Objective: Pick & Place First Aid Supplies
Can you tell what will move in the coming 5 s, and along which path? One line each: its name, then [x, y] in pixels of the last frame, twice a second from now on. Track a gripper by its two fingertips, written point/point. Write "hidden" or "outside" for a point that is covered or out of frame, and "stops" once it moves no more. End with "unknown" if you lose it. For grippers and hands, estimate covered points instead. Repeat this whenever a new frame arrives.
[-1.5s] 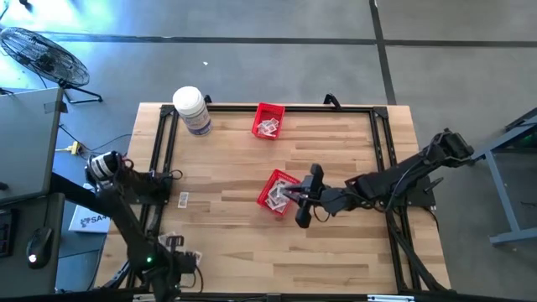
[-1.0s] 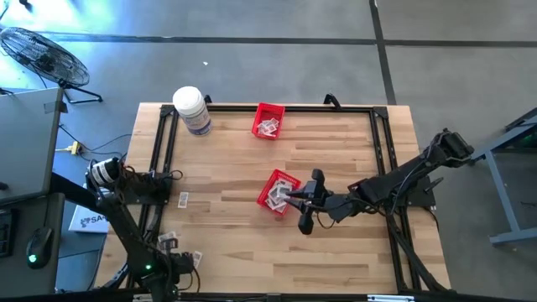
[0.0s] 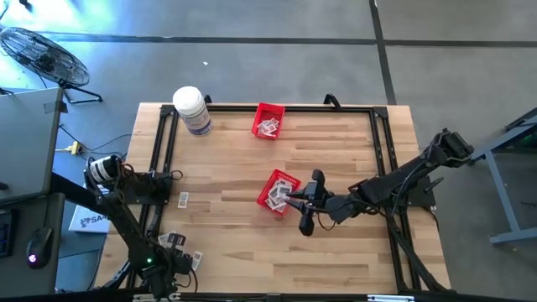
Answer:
small white packet: [180, 250] hidden hidden hidden [284, 195] [291, 197] [291, 193] [286, 190] [282, 188] stops
small white packet: [183, 200] [183, 200] [183, 200] [183, 200] [183, 200] [183, 200] [183, 200] hidden hidden hidden [219, 197]
robot's left gripper: [178, 261]/[176, 267] [182, 259]/[181, 259] [196, 245]/[196, 245] [236, 190]/[236, 190] [279, 189]/[279, 189] [279, 190]/[278, 195] [232, 183]/[232, 190] [185, 196]/[189, 200] [183, 199]/[186, 204] [204, 201]/[206, 207] [210, 197]/[212, 203]
robot's right gripper: [285, 201]/[286, 196] [285, 201]/[286, 197] [285, 200]/[286, 196] [285, 204]/[286, 199] [285, 206]/[286, 201] [286, 201]/[287, 196] [287, 192]/[289, 187] [282, 184]/[284, 180] [278, 184]/[280, 180] [280, 174]/[282, 171] [280, 174]/[282, 170]

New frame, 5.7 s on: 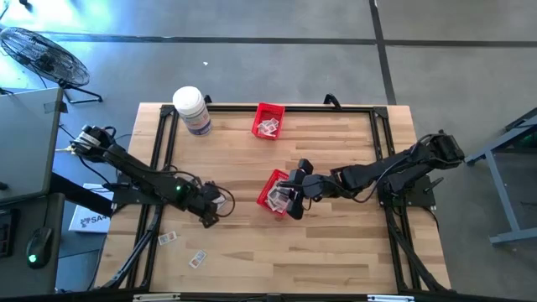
robot's left gripper: [214, 200]/[216, 205] [219, 198]/[221, 203] [227, 196]/[229, 202] [227, 199]/[229, 204] [220, 197]/[222, 202] [221, 197]/[223, 203] [220, 200]/[220, 200] [229, 198]/[229, 198] [252, 163]/[252, 163] [265, 121]/[265, 121] [269, 116]/[269, 116]

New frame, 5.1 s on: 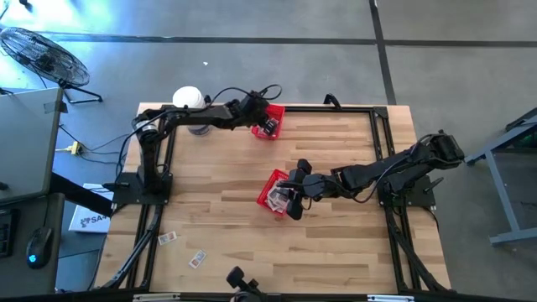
robot's left gripper: [269, 115]/[269, 116] [271, 112]/[275, 115] [260, 111]/[264, 115] [232, 117]/[235, 119] [210, 175]/[212, 177] [203, 229]/[203, 229] [202, 255]/[202, 255] [204, 248]/[203, 258] [205, 247]/[202, 257] [206, 248]/[201, 257] [202, 250]/[199, 258]

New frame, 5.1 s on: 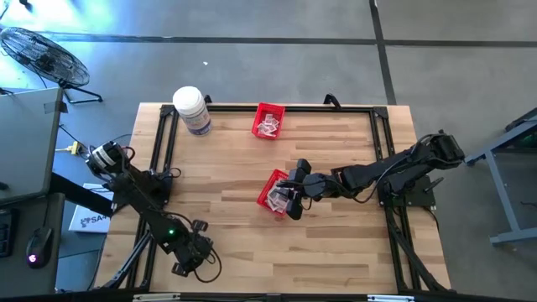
robot's left gripper: [202, 250]/[200, 255] [203, 250]/[203, 251] [216, 223]/[216, 223] [251, 152]/[251, 152] [264, 119]/[264, 119] [263, 118]/[265, 122] [257, 122]/[260, 128] [236, 165]/[236, 172] [232, 172]/[234, 179] [231, 182]/[233, 189] [217, 203]/[219, 209]

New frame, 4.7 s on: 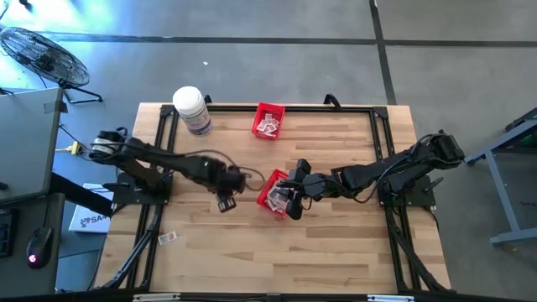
small white packet: [167, 238] [167, 238] hidden hidden hidden hidden hidden [188, 235] stops
robot's left gripper: [225, 187]/[227, 193] [201, 211]/[203, 218] [167, 236]/[170, 243] [167, 232]/[170, 238] [177, 231]/[180, 237] [191, 226]/[192, 232] [194, 226]/[195, 233] [176, 232]/[178, 239] [177, 231]/[180, 236] [179, 234]/[183, 239] [186, 235]/[188, 237]

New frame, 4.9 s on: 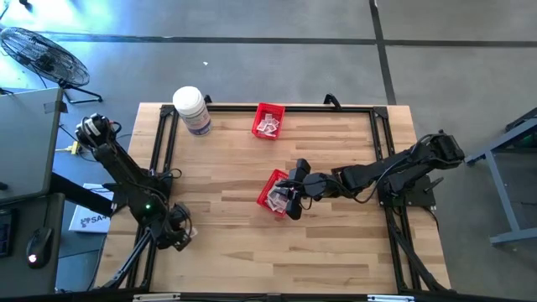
small white packet: [190, 234] [195, 232] [192, 233] [192, 233] [192, 234] [193, 234] [194, 234] [201, 230] [220, 204] [243, 159] [260, 127]
robot's left gripper: [183, 234]/[186, 238] [190, 234]/[190, 234] [191, 230]/[192, 232] [184, 226]/[189, 231] [184, 228]/[189, 233] [186, 227]/[191, 232] [190, 227]/[190, 228] [200, 223]/[200, 223] [215, 212]/[215, 212] [239, 164]/[239, 164] [254, 123]/[254, 123]

